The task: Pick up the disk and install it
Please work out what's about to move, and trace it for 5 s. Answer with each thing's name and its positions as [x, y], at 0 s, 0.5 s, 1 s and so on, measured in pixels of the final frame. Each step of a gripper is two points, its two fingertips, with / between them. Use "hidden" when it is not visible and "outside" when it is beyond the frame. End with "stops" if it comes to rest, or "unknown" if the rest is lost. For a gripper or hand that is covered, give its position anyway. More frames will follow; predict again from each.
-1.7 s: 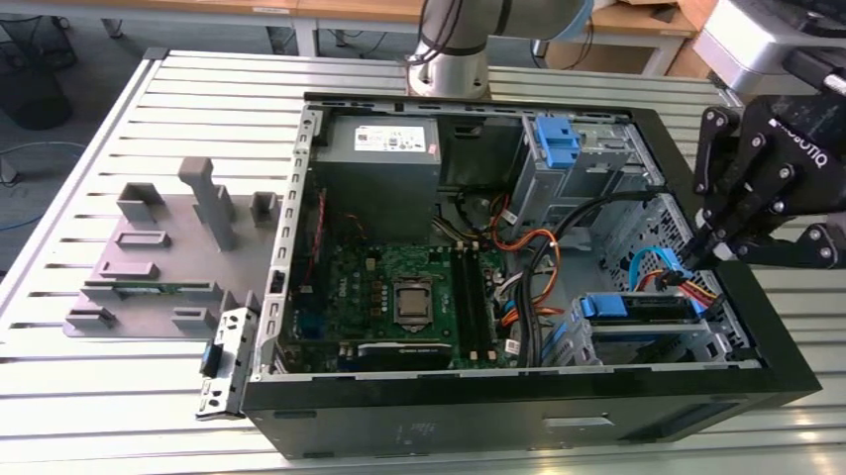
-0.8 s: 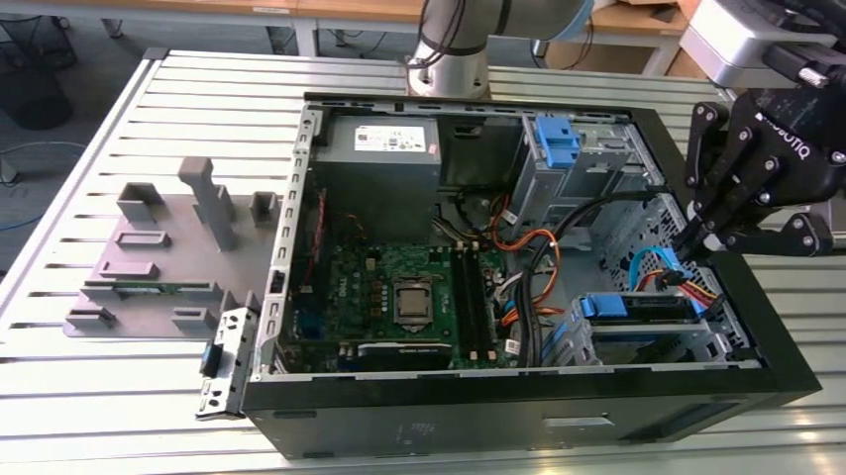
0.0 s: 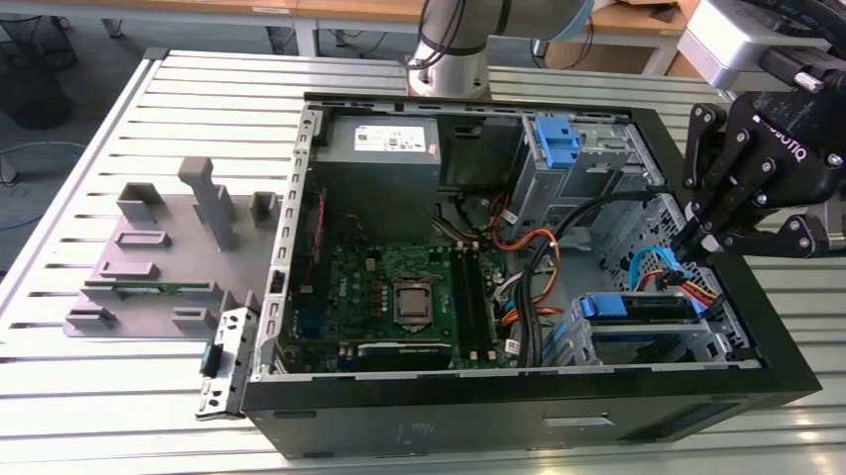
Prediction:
gripper: [686, 249]/[689, 256] [685, 249]/[689, 256] [684, 251]/[688, 257] [684, 251]/[688, 257] [685, 251]/[689, 258] [691, 252]/[694, 259] [692, 255]/[696, 262] [690, 260]/[694, 266] [690, 263]/[693, 269] stops

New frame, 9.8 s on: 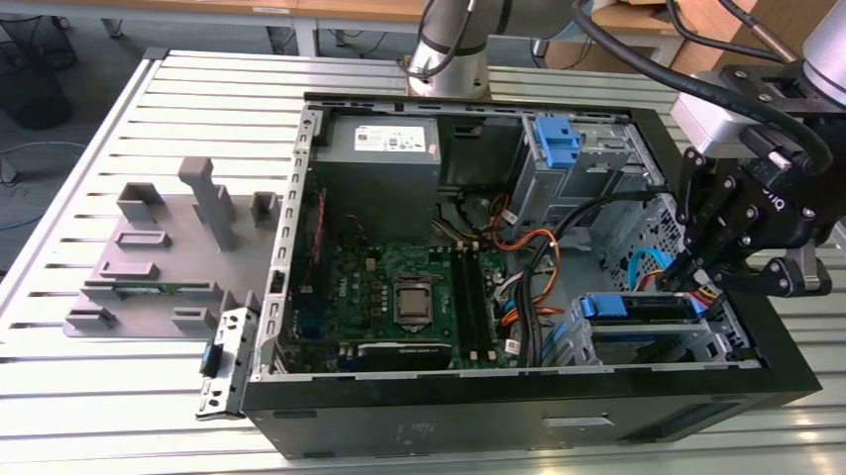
gripper: [680, 278]/[683, 284] [680, 278]/[683, 284] [680, 281]/[683, 287] [678, 288]/[681, 294] [675, 289]/[678, 295] [670, 285]/[673, 290] [666, 285]/[669, 291] [662, 287]/[665, 292] stops

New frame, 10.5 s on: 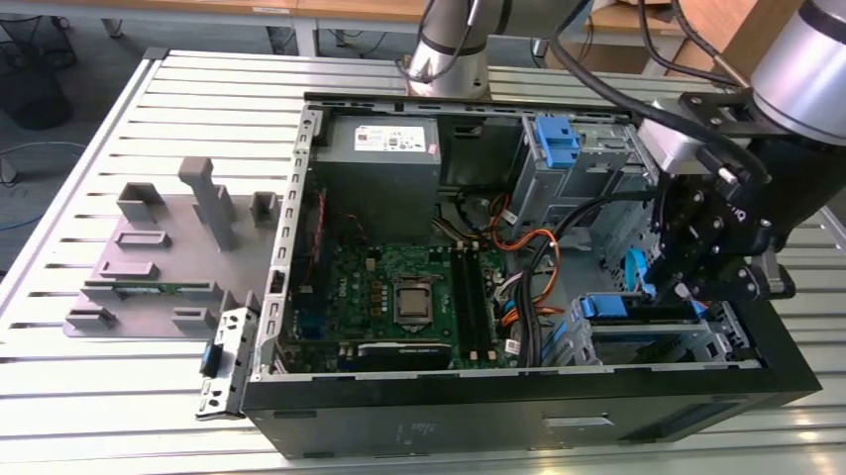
gripper: [659, 280]/[669, 298] [664, 273]/[674, 292] [663, 270]/[673, 289] [666, 270]/[676, 289] [669, 270]/[680, 289] [670, 269]/[680, 288] [671, 269]/[681, 288] stops

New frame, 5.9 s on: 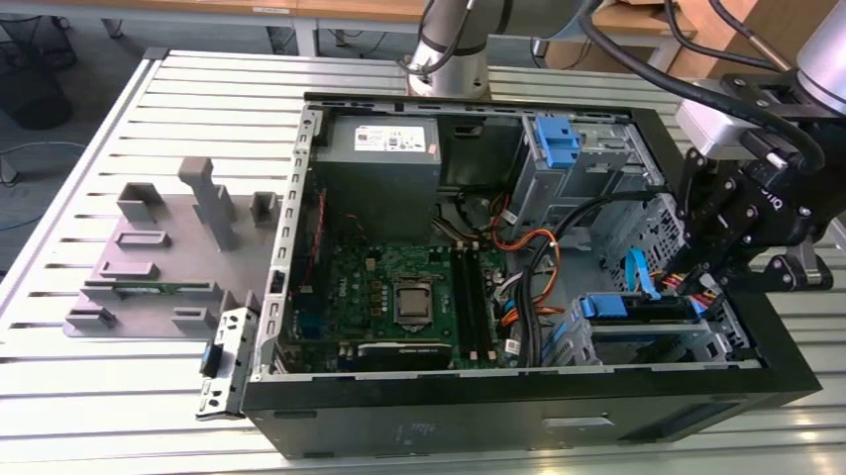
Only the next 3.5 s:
gripper: [680, 271]/[691, 290] [682, 274]/[692, 294] [683, 277]/[694, 296] [683, 277]/[694, 297] [684, 276]/[695, 296] [689, 278]/[700, 297] [694, 279]/[705, 299] [696, 281]/[708, 301]

